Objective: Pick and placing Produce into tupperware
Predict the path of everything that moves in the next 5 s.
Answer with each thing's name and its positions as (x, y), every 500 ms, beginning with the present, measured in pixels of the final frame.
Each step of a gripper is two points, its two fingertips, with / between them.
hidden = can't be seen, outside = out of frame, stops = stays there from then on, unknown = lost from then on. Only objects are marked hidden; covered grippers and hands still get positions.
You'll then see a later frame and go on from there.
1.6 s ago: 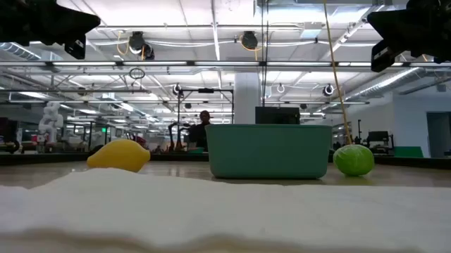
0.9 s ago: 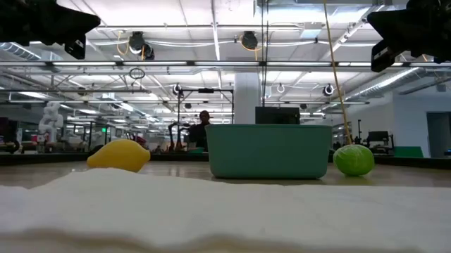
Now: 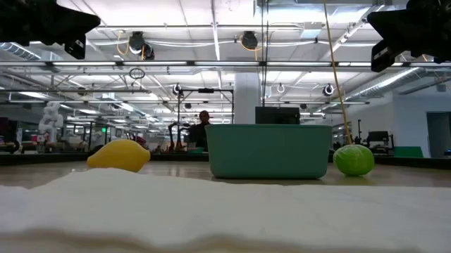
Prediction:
robot's left gripper: (99, 21)/(98, 20) (99, 21)/(98, 20) (99, 21)/(98, 20) (99, 21)/(98, 20) (99, 21)/(98, 20) (99, 7)/(98, 6) (100, 6)/(99, 5) (107, 31)/(107, 30) (108, 24)/(107, 23) stops
robot's right gripper: (369, 20)/(369, 20) (369, 20)/(369, 20) (369, 20)/(369, 20) (369, 20)/(369, 20) (369, 19)/(369, 19) (370, 16)/(370, 16) (370, 16)/(370, 16) (368, 19)/(368, 19) (355, 16)/(355, 16) (324, 21)/(324, 21) (304, 40)/(304, 40)

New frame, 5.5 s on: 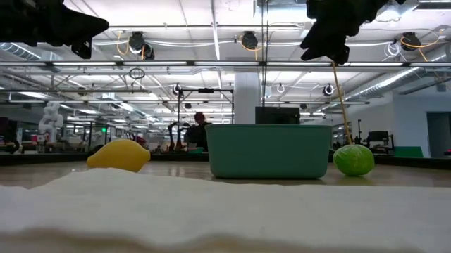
robot's left gripper: (108, 26)/(107, 24) (108, 29)/(107, 27) (109, 34)/(108, 33) (109, 34)/(108, 33) (109, 35)/(108, 34) (109, 37)/(108, 35) (109, 37)/(108, 36) (109, 38)/(108, 37) stops
robot's right gripper: (300, 48)/(302, 58) (309, 58)/(313, 75) (330, 83)/(333, 98) (331, 83)/(332, 99) (337, 111)/(336, 124) (343, 124)/(341, 132) (352, 124)/(334, 132) (340, 124)/(337, 132) (340, 126)/(339, 132) (349, 140)/(346, 144) (352, 153)/(355, 155)

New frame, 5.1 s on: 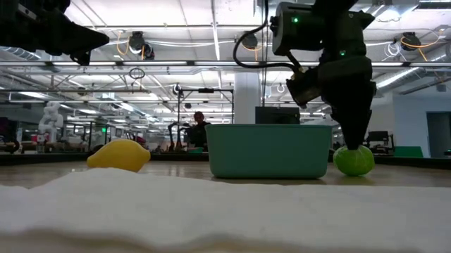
green toy cabbage: (354, 160) (354, 160) (354, 160) (354, 160) (358, 160) (342, 137) (341, 118) (342, 99) (327, 85) (303, 77) (280, 67)
robot's right gripper: (349, 153)/(354, 156) (343, 151)/(349, 156) (353, 169)/(357, 171) (350, 171)/(353, 174) (354, 170)/(356, 174) (339, 147)/(342, 153) (335, 122)/(336, 131) (348, 107)/(349, 118) (310, 81)/(310, 98) (302, 81)/(303, 98) (273, 68)/(275, 88)

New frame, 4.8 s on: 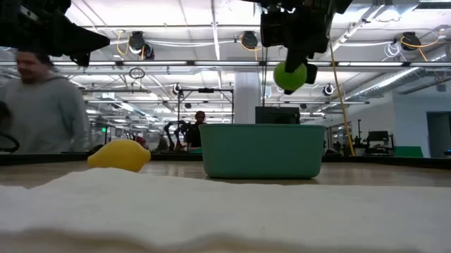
green toy cabbage: (290, 75) (264, 55) (245, 68) (235, 87) (226, 103) (226, 105) (225, 103) (232, 118) hidden hidden hidden
robot's right gripper: (284, 74)/(286, 93) (258, 51)/(259, 73) (238, 63)/(240, 82) (229, 90)/(231, 106) (217, 102)/(220, 117) (221, 108)/(223, 122) (220, 107)/(222, 121) (226, 125)/(228, 137) (227, 139)/(228, 149) (229, 151)/(229, 159) (232, 153)/(227, 158)

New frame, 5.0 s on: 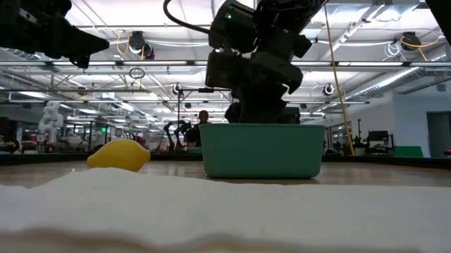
robot's right gripper: (232, 153)/(227, 158) (233, 152)/(227, 158) (237, 154)/(231, 160) (234, 152)/(228, 159) (235, 142)/(230, 150) (233, 138)/(228, 146) (224, 130)/(221, 136) (227, 135)/(227, 135) (228, 136)/(228, 136) (232, 125)/(232, 125) (226, 69)/(226, 69)

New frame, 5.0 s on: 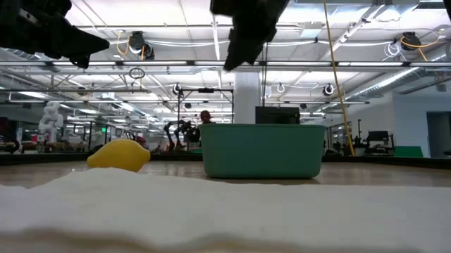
robot's left gripper: (109, 46)/(107, 45) (109, 46)/(108, 45) (109, 47)/(108, 46) (109, 48)/(108, 47) (109, 48)/(108, 47) (109, 48)/(108, 47) (109, 48)/(108, 47) (109, 48)/(108, 47) (110, 47)/(109, 46) (112, 19)/(111, 17) outside
robot's right gripper: (226, 69)/(226, 69) outside outside outside outside outside (355, 2)/(355, 2) (354, 13)/(354, 13) (354, 10)/(354, 10) stops

